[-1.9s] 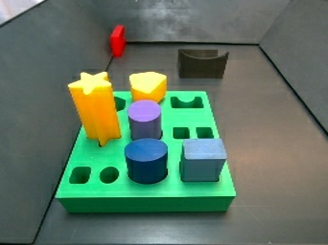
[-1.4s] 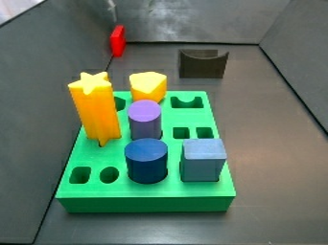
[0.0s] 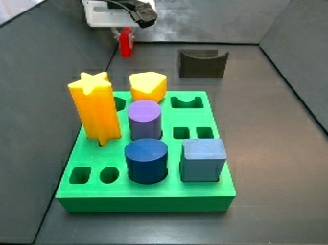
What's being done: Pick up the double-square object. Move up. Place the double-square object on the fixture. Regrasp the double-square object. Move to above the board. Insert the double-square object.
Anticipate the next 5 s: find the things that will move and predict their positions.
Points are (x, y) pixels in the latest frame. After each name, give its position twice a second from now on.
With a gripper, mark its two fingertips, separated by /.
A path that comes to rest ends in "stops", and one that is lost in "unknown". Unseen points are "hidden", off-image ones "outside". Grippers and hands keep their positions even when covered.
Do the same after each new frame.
red double-square block: (126, 42) (125, 42) (124, 34) (124, 27) (122, 14) (122, 4) (129, 1) (143, 3) (160, 5) (177, 5) (195, 7)
gripper: (133, 48)/(122, 48) (132, 48)/(121, 48) (132, 48)/(121, 48) (132, 35)/(120, 35) (131, 19)/(118, 19) outside outside (153, 1)/(138, 3) (170, 5)/(154, 7) (187, 6)/(171, 8) (205, 7)/(189, 8)

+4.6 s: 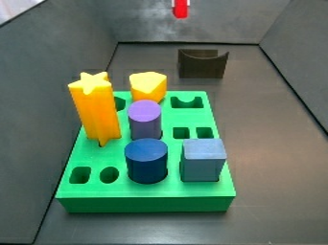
red double-square block: (180, 5) (199, 8) (201, 22) (203, 36) (204, 42) stops
gripper: (191, 6)/(175, 8) (209, 7)/(193, 8) (218, 8)/(202, 8) (214, 35)/(199, 35) (213, 50)/(199, 49) (213, 50)/(199, 49) (226, 39)/(194, 38) (232, 9)/(197, 8) (236, 2)/outside (235, 3)/outside (233, 3)/outside

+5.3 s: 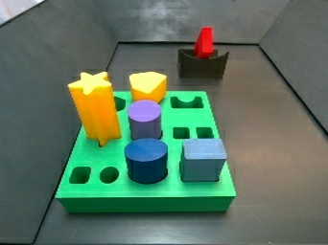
red double-square block: (204, 43) (204, 43) (204, 43) (204, 43) (204, 43) (204, 43) (204, 43) (204, 43) (202, 42) (198, 26) (193, 7)
gripper: (232, 1)/outside outside outside outside (223, 8)/(188, 5) (218, 31)/(186, 31) (216, 50)/(186, 50) (216, 55)/(187, 55) (206, 55)/(193, 53) (202, 32)/(189, 28) (200, 5)/(187, 1)

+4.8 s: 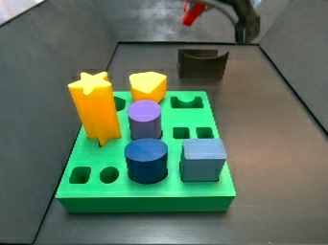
red double-square block: (195, 11) (189, 1) hidden hidden hidden hidden hidden hidden (184, 2) (188, 9) (191, 29)
gripper: (200, 17)/(187, 13) outside outside outside outside outside outside outside outside outside (190, 40)/(172, 29)

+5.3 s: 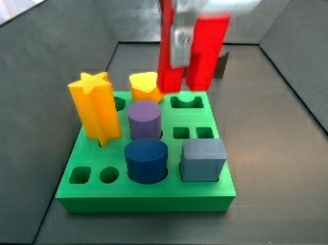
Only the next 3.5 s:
red double-square block: (191, 46) (198, 67) (206, 88) (205, 102) (207, 103) (208, 108) (207, 115) hidden
green shape board: (146, 152) (146, 152) (146, 152) (146, 152) (150, 152) (151, 156) (151, 162) (151, 165)
yellow star peg: (96, 108) (96, 108) (96, 108) (96, 108) (99, 108) (98, 111) (96, 117) (95, 119)
yellow angular block: (148, 87) (148, 87) (148, 87) (148, 87) (150, 87) (150, 89) (149, 93) (149, 95)
purple cylinder: (145, 121) (145, 121) (145, 121) (145, 121) (148, 120) (149, 123) (148, 128) (148, 131)
dark blue oval peg: (146, 161) (146, 161) (146, 161) (146, 161) (150, 160) (152, 164) (153, 170) (153, 173)
gray-blue rectangular block: (202, 160) (202, 160) (202, 160) (202, 160) (206, 159) (209, 162) (210, 167) (211, 170)
gripper: (182, 67)/(171, 54) (182, 95)/(179, 80) (193, 107)/(191, 93) (188, 122)/(187, 107) (194, 119)/(192, 106) (194, 123)/(190, 109) (194, 138)/(189, 122) (188, 148)/(184, 131)

